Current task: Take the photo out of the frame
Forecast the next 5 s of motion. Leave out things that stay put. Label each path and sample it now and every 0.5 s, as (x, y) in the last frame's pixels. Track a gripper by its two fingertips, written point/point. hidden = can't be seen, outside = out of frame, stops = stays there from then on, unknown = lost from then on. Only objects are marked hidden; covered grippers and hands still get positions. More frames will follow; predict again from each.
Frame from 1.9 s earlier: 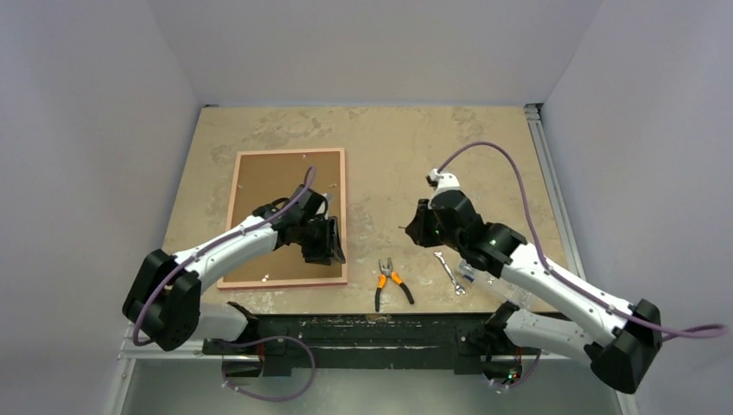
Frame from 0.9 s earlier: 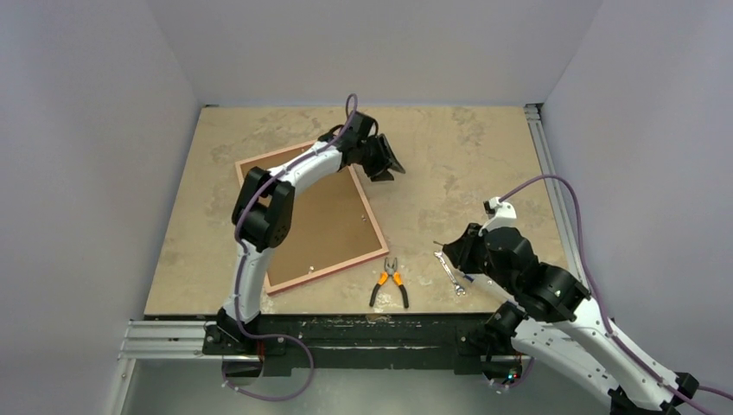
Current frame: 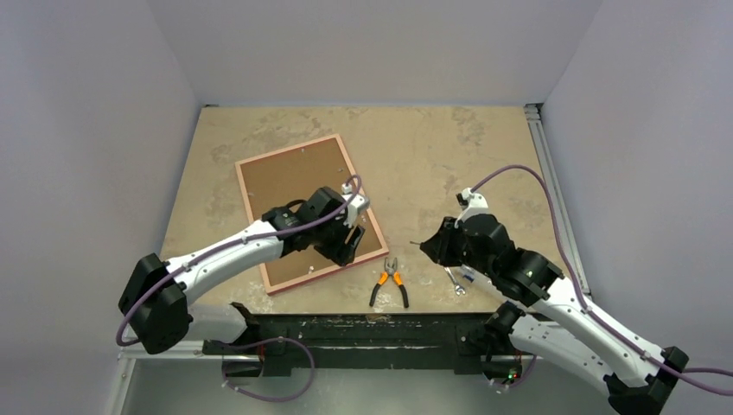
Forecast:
wooden picture frame: (307, 209) (307, 209) (307, 209) (298, 212) (305, 197) (314, 194) stops
small screwdriver: (425, 246) (433, 245) (433, 245) (434, 245) (438, 252) (424, 246) (392, 217) (375, 203) stops
robot's left gripper: (335, 245)/(353, 257) (354, 253)/(363, 266) (356, 256)/(360, 262) (367, 241)/(369, 242) (384, 189)/(387, 190) (373, 167)/(392, 165) (313, 221)/(330, 216) (320, 241)/(334, 233) (324, 246)/(336, 236) stops
robot's right gripper: (424, 245)/(428, 245) (433, 246)/(437, 245) (433, 246)/(437, 246) (434, 245)/(438, 245) (436, 250)/(440, 250) (423, 246)/(427, 246) (390, 216)/(395, 215) (375, 205)/(379, 203) stops

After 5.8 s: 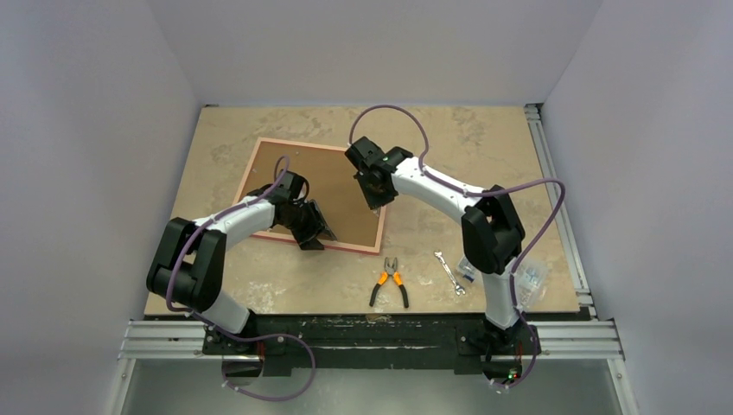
wooden picture frame: (314, 194) (314, 194) (314, 194) (314, 194) (314, 194) (311, 192) (307, 188) (305, 187) (302, 189) (299, 190) (301, 198)
small screwdriver: (376, 205) (381, 214) (388, 224) (400, 231) (418, 236) (426, 240) (425, 242) (425, 243) (424, 244) (424, 245) (418, 247)
robot's left gripper: (325, 246)/(335, 238) (325, 246)/(335, 238) (312, 238)/(333, 228) (312, 221)/(340, 232) (317, 232)/(334, 257) (320, 234)/(328, 247) (337, 228)/(338, 228) (335, 220)/(349, 233) (325, 225)/(336, 238) (331, 229)/(334, 233) (348, 214)/(350, 215)
robot's right gripper: (376, 208)/(380, 206) (363, 219)/(367, 218) (375, 214)/(380, 213) (402, 232)/(406, 231) (422, 237)/(426, 236) (427, 241)/(431, 240) (426, 243)/(430, 242) stops

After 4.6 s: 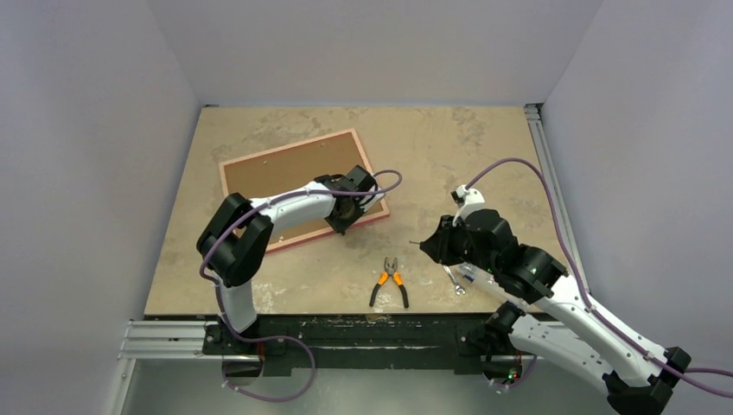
wooden picture frame: (299, 190) (302, 200) (304, 204) (305, 205) (310, 208) stops
small screwdriver: (424, 245) (416, 247) (399, 232) (381, 210) (376, 202) (372, 195) stops
robot's left gripper: (336, 227)/(337, 229) (354, 208)/(357, 208) (336, 203)/(353, 204) (310, 261)/(330, 263) (319, 272)/(337, 274) (345, 277)/(359, 278) (326, 264)/(335, 264) (319, 277)/(320, 277) stops
robot's right gripper: (424, 245)/(428, 244) (418, 245)/(422, 245) (400, 241)/(405, 241) (372, 206)/(376, 206) (369, 203)/(373, 203) (370, 196)/(374, 196) (375, 199)/(379, 198) (376, 193)/(380, 192) stops

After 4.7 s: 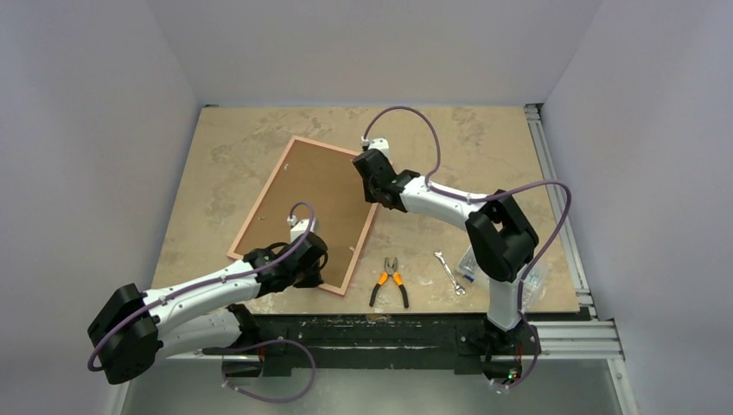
small screwdriver: (371, 196) (373, 197) (374, 198) (373, 196) (372, 194) (374, 192) (379, 189) (380, 189) (378, 191) (383, 187) (410, 209)
robot's left gripper: (319, 277)/(320, 277) (319, 277)/(320, 277) (319, 277)/(320, 277) (319, 277)/(320, 277) (319, 277)/(320, 277) (319, 277)/(320, 277) (319, 277)/(320, 277) (319, 277)/(320, 277) (319, 277)/(320, 277) (316, 276)/(327, 276) (328, 272)/(343, 275)
robot's right gripper: (374, 191)/(378, 190) (378, 191)/(383, 191) (377, 195)/(381, 194) (377, 191)/(382, 191) (372, 188)/(376, 187) (371, 189)/(375, 189) (381, 181)/(385, 181) (377, 187)/(381, 187) (373, 189)/(377, 189) (379, 183)/(383, 183) (412, 221)/(416, 221)

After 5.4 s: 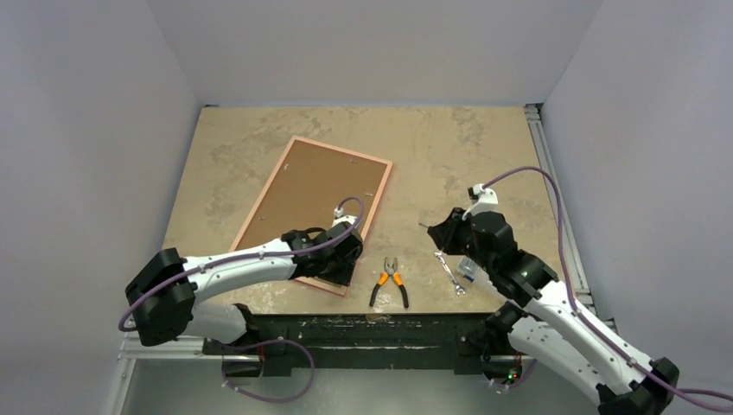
wooden picture frame: (314, 211) (314, 211) (315, 208) (315, 199) (314, 195) stops
small screwdriver: (432, 229) (442, 241) (443, 247) (440, 249) (429, 249) (417, 250) (376, 217) (360, 203) stops
robot's left gripper: (334, 273)/(349, 278) (347, 272)/(354, 275) (351, 269)/(353, 269) (366, 237)/(369, 236) (367, 223)/(381, 215) (309, 226)/(330, 219) (297, 244)/(310, 234) (301, 247)/(313, 238) stops
robot's right gripper: (431, 230)/(435, 230) (442, 242)/(445, 242) (442, 247)/(446, 247) (440, 250)/(444, 250) (432, 250)/(436, 251) (414, 250)/(418, 250) (371, 213)/(375, 212) (361, 196)/(365, 194) (366, 198)/(371, 196) stops

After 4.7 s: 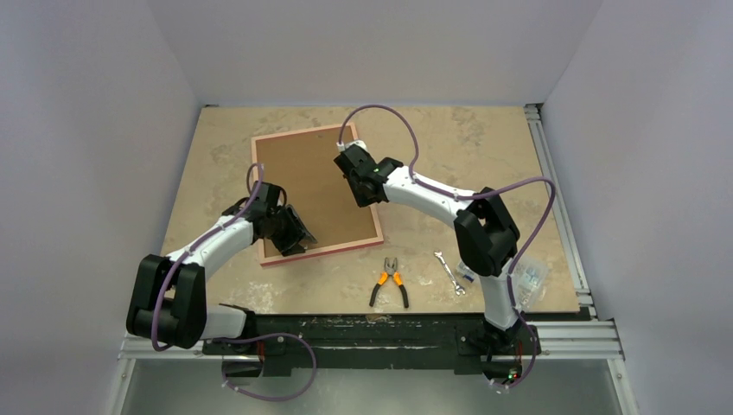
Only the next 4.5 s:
wooden picture frame: (313, 191) (313, 191) (313, 191) (313, 191) (313, 191) (313, 191) (313, 191) (308, 191) (294, 198) (281, 204)
small screwdriver: (363, 202) (364, 200) (371, 206) (379, 213) (412, 224) (438, 229) (444, 231) (443, 234) (433, 238) (421, 240)
robot's left gripper: (305, 249)/(315, 241) (305, 249)/(315, 241) (305, 249)/(316, 240) (304, 242)/(320, 232) (337, 237)/(357, 244) (361, 242)/(373, 257) (358, 240)/(364, 249) (357, 241)/(360, 245) (368, 211)/(369, 211) (343, 216)/(364, 219)
robot's right gripper: (366, 200)/(370, 198) (364, 201)/(368, 199) (356, 211)/(360, 209) (375, 210)/(380, 209) (411, 227)/(415, 226) (439, 227)/(444, 227) (444, 231)/(449, 231) (442, 233)/(447, 233) (435, 236)/(439, 236) (420, 240)/(424, 240)

